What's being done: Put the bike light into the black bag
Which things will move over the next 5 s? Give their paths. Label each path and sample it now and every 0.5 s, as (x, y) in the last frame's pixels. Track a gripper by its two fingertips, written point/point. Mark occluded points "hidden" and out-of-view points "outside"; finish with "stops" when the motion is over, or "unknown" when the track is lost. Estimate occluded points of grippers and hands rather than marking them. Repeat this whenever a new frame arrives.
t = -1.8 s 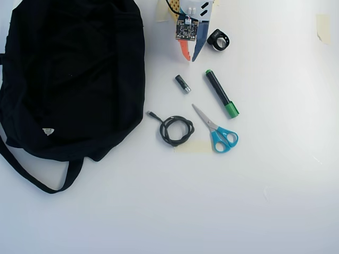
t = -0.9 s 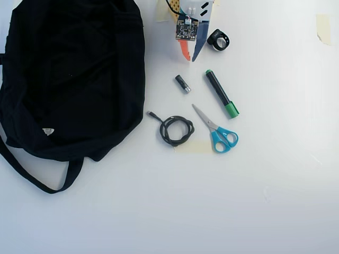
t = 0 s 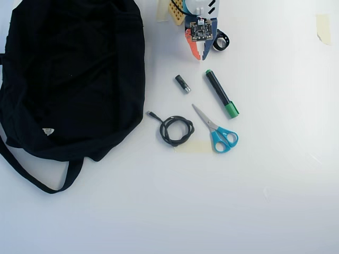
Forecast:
gripper: (200, 59)/(203, 60) (200, 59)/(203, 60) (202, 68)/(206, 69) (205, 78)/(210, 78) (211, 90)/(216, 91) (216, 104)/(222, 105) (213, 110)/(220, 111) (217, 98)/(223, 99) (238, 64)/(243, 64) (244, 40)/(248, 39) (236, 31)/(241, 30)

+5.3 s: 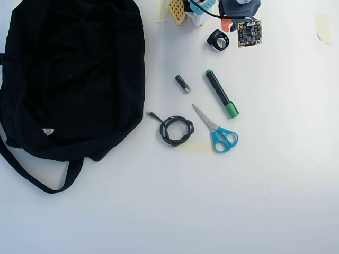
black bike light: (218, 40) (218, 40) (218, 40) (218, 40) (221, 41) (230, 43) (240, 46) (238, 51) (199, 61) (142, 56) (88, 35)
gripper: (226, 31)/(231, 31) (209, 40)/(230, 35) (205, 48)/(227, 42) (199, 48)/(222, 43) (200, 47)/(221, 43) (213, 51)/(230, 46) (225, 54)/(239, 50) (224, 60)/(237, 55) (184, 68)/(199, 62) (128, 58)/(141, 56) (76, 24)/(87, 30)

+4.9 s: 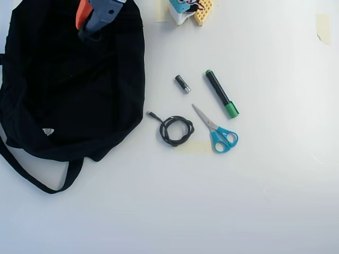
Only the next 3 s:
black bike light: (90, 34) (82, 37) stops
gripper: (78, 29)/(86, 33) (68, 5)/(90, 19) (147, 26)/(155, 31) (179, 59)/(184, 60) (182, 64)/(186, 66) (184, 60)/(188, 61) (184, 60)/(188, 61)

